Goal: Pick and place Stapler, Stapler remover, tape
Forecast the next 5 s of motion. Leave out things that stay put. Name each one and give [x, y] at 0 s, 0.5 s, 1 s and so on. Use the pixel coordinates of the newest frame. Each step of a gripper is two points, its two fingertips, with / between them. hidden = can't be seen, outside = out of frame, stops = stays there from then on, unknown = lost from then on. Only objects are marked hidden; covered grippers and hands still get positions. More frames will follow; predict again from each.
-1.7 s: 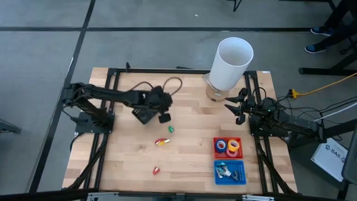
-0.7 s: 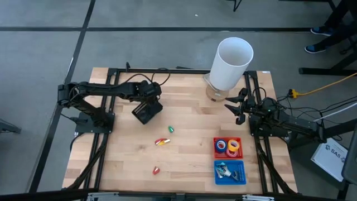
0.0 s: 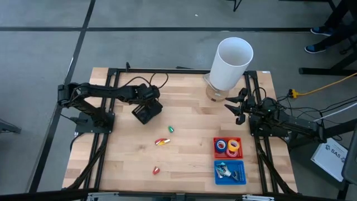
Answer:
green staple remover: [171, 129] [171, 129] [171, 129] [171, 129] [171, 129] [171, 129] hidden hidden hidden hidden [167, 103]
robot's left gripper: [156, 99]/[157, 101] [153, 100]/[155, 102] [151, 101]/[153, 105] [157, 103]/[160, 107] [172, 121]/[170, 126] [173, 128]/[170, 132] [175, 130]/[171, 133] [172, 128]/[169, 131] [171, 129]/[170, 130] [172, 116]/[171, 118] [168, 101]/[168, 104]

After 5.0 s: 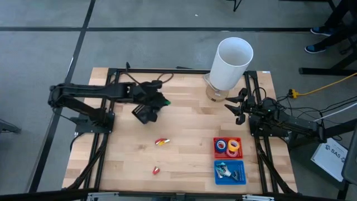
green staple remover: [167, 103] [161, 100] [155, 97] hidden hidden hidden hidden hidden hidden [143, 112] [143, 112]
robot's left gripper: [168, 101]/[168, 104] [162, 98]/[162, 101] [154, 94]/[154, 96] [151, 98]/[151, 100] [149, 107]/[150, 109] [148, 105]/[148, 108] [147, 103]/[149, 107] [156, 104]/[157, 109] [161, 121]/[161, 126] [160, 139]/[160, 143] [161, 137]/[162, 142]

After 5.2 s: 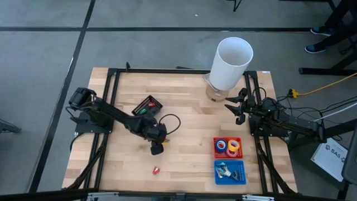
red mini stapler: hidden hidden hidden [160, 133] [158, 127] hidden hidden [147, 106] hidden hidden hidden
robot's left gripper: [161, 137]/[162, 142] [158, 139]/[159, 143] [159, 140]/[159, 142] [159, 136]/[160, 138] [156, 123]/[157, 125] [152, 114]/[153, 116] [146, 102]/[147, 104] [147, 105]/[148, 107] [146, 105]/[148, 108] [151, 104]/[153, 108] [158, 110]/[160, 114]

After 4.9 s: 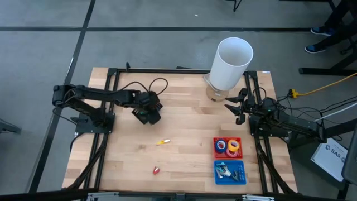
yellow mini stapler: [163, 142] [163, 142] [163, 142] [163, 142] [163, 142] [163, 142] hidden [163, 122] [158, 113] hidden hidden
robot's left gripper: [157, 109]/[159, 113] [164, 118]/[165, 122] [165, 129]/[165, 134] [167, 135]/[167, 141] [166, 137]/[166, 145] [166, 140]/[166, 142] [165, 133]/[165, 136] [165, 121]/[166, 123] [160, 112]/[161, 114] [153, 99]/[154, 101] [150, 102]/[151, 104]

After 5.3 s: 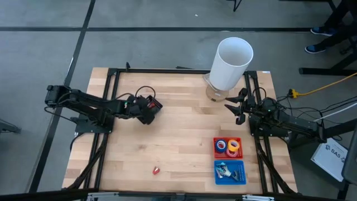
robot's left gripper: [148, 106]/[150, 108] [148, 108]/[150, 110] [154, 110]/[157, 114] [165, 116]/[166, 120] [167, 138]/[165, 143] [166, 158]/[163, 163] [157, 163]/[153, 167] [156, 167]/[148, 169] [159, 169]/[152, 168] [161, 170]/[154, 169] [160, 169]/[155, 170]

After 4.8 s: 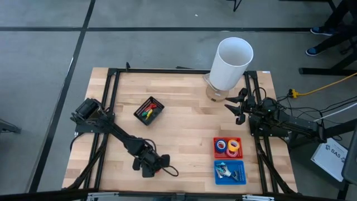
red staple remover: [156, 170] [157, 171] [158, 171] hidden [161, 159] [161, 159] [161, 159] hidden hidden hidden hidden
robot's left gripper: [161, 169]/[155, 169] [158, 169]/[156, 170] [156, 169]/[156, 169] [156, 165]/[156, 165] [156, 154]/[156, 154] [165, 150]/[163, 153] [160, 155]/[160, 161] [163, 159]/[157, 159] [164, 157]/[158, 156] [166, 160]/[160, 159] [164, 161]/[160, 161]

